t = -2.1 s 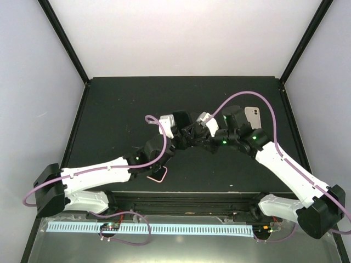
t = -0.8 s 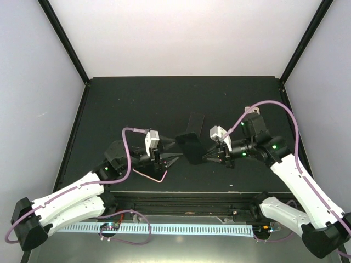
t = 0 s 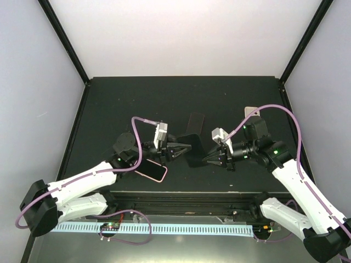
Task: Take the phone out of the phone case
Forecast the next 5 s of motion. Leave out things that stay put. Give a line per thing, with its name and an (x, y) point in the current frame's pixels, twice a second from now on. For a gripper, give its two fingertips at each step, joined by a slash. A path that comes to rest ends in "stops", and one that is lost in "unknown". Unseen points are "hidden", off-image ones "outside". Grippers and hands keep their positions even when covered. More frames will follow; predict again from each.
black phone: (193, 151) (195, 151) (195, 140) (193, 141) (192, 140) (192, 140) (192, 141) (190, 140) (190, 139) (190, 139) (190, 136)
black phone case: (193, 151) (195, 151) (195, 140) (193, 141) (192, 140) (192, 140) (192, 141) (190, 140) (190, 139) (190, 139) (190, 136)
left gripper: (191, 147)/(188, 145) (194, 146)/(191, 146) (195, 134)/(192, 133) (193, 135)/(189, 134) (192, 134)/(189, 133) (192, 134)/(188, 133) (191, 135)/(188, 134) (190, 134)/(187, 133) (189, 134)/(186, 133) (190, 134)/(187, 133) (190, 130)/(187, 130)
right gripper: (203, 161)/(203, 159) (203, 163)/(204, 161) (210, 165)/(210, 155) (206, 162)/(207, 153) (204, 165)/(206, 155) (203, 163)/(205, 155) (202, 162)/(203, 157) (201, 160)/(202, 157) (201, 158)/(202, 156) (202, 156)/(203, 154) (203, 151)/(204, 149)

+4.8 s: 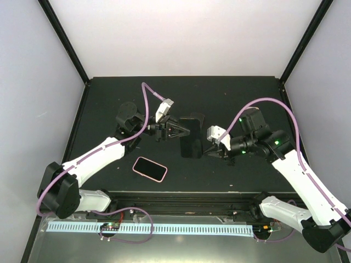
black phone: (190, 138) (190, 133) (190, 133) (190, 133) (199, 127) (210, 135) (211, 139) (213, 142) (210, 142) stops
black phone case: (190, 138) (190, 133) (190, 133) (190, 133) (199, 127) (210, 135) (211, 139) (213, 142) (210, 142) stops
left gripper: (190, 132)/(187, 131) (190, 127)/(187, 127) (190, 127)/(187, 127) (189, 127)/(186, 127) (200, 122)/(196, 122) (193, 137)/(192, 131) (203, 140)/(199, 137) (212, 143)/(207, 142) (210, 144)/(205, 144) stops
right gripper: (203, 153)/(204, 152) (203, 145)/(204, 143) (202, 146)/(203, 141) (201, 145)/(202, 140) (206, 141)/(207, 138) (214, 147)/(215, 143) (217, 145)/(218, 141) (220, 144)/(220, 139) (218, 142)/(218, 138) stops

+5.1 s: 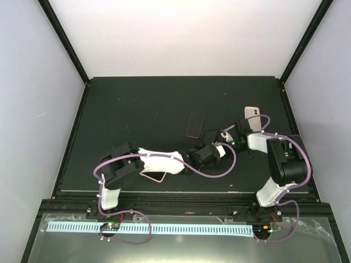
black phone: (209, 142) (209, 140) (210, 136) (210, 131) (194, 130) (177, 128) (172, 127) (174, 127) stops
black phone case: (209, 142) (209, 140) (211, 135) (214, 130) (220, 126) (226, 121) (230, 118) stops
left gripper: (208, 144)/(202, 144) (208, 142)/(202, 142) (209, 139)/(204, 138) (209, 135)/(204, 135) (192, 135)/(188, 134) (176, 134)/(172, 133) (172, 134)/(168, 133) (176, 133)/(172, 133) (176, 132)/(171, 132) (172, 135)/(167, 133) (182, 156)/(175, 159)
right gripper: (217, 141)/(217, 137) (217, 140)/(217, 136) (218, 137)/(218, 133) (219, 135)/(219, 131) (224, 134)/(224, 130) (229, 133)/(229, 130) (233, 132)/(233, 128) (236, 131)/(236, 126) (237, 131)/(237, 127) (237, 131)/(237, 127) (239, 127)/(238, 122)

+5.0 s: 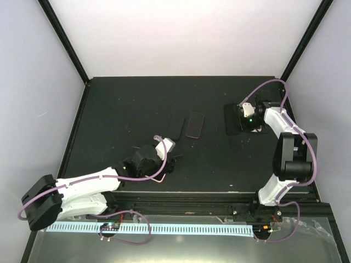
phone in pink case: (150, 169) (150, 169) (150, 169) (150, 169) (150, 169) (150, 169) (154, 165) (163, 157) stops
left gripper: (182, 156)/(175, 159) (183, 158)/(177, 160) (183, 156)/(177, 158) (172, 161)/(169, 157) (152, 171)/(155, 159) (145, 175)/(151, 162) (150, 172)/(158, 159) (158, 160)/(169, 149) (154, 157)/(169, 149) stops
right gripper: (239, 127)/(238, 122) (241, 124)/(240, 120) (243, 127)/(242, 121) (241, 134)/(241, 128) (236, 139)/(238, 136) stops

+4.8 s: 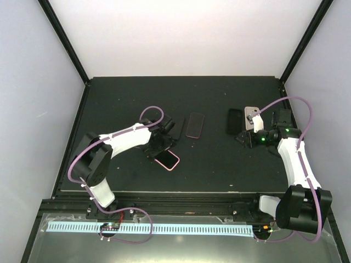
phone in pink case: (163, 157) (163, 157) (165, 157) (161, 131) (157, 115) (152, 108) (148, 105) (146, 105) (152, 108) (175, 107) (184, 114)
left gripper: (154, 159)/(170, 148) (154, 159)/(170, 148) (155, 158)/(168, 148) (154, 135)/(168, 125) (153, 119)/(162, 112) (154, 108)/(154, 107) (153, 103)/(149, 104) (152, 102)/(147, 103) (150, 99)/(146, 99) (155, 99)/(150, 95) (168, 112)/(162, 103)
right gripper: (235, 138)/(237, 135) (235, 138)/(237, 135) (235, 138)/(237, 135) (233, 135)/(233, 131) (213, 130)/(214, 125) (180, 124)/(183, 118) (160, 119)/(163, 113) (159, 116)/(161, 112) (164, 118)/(166, 114) (189, 120)/(190, 117) (199, 127)/(200, 125)

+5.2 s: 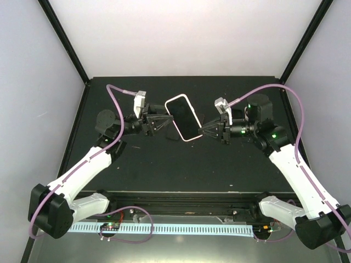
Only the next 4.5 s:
phone in pink case: (184, 118) (184, 120) (183, 121) (183, 122) (183, 124) (185, 131) (188, 135) (190, 139) (191, 142) (192, 139)
left gripper: (173, 118)/(167, 108) (176, 119)/(173, 116) (177, 119)/(174, 117) (178, 118)/(174, 117) (179, 120)/(175, 120) (181, 126)/(178, 125) (185, 129)/(181, 129) (186, 133)/(183, 132) (189, 136)/(185, 135) (190, 134)/(186, 133)
right gripper: (199, 131)/(200, 129) (198, 133)/(199, 131) (198, 134)/(199, 132) (197, 135)/(198, 133) (199, 140)/(200, 135) (204, 151)/(205, 141) (204, 156)/(206, 148) (207, 159)/(207, 155) (208, 162)/(209, 153) (207, 165)/(208, 154)

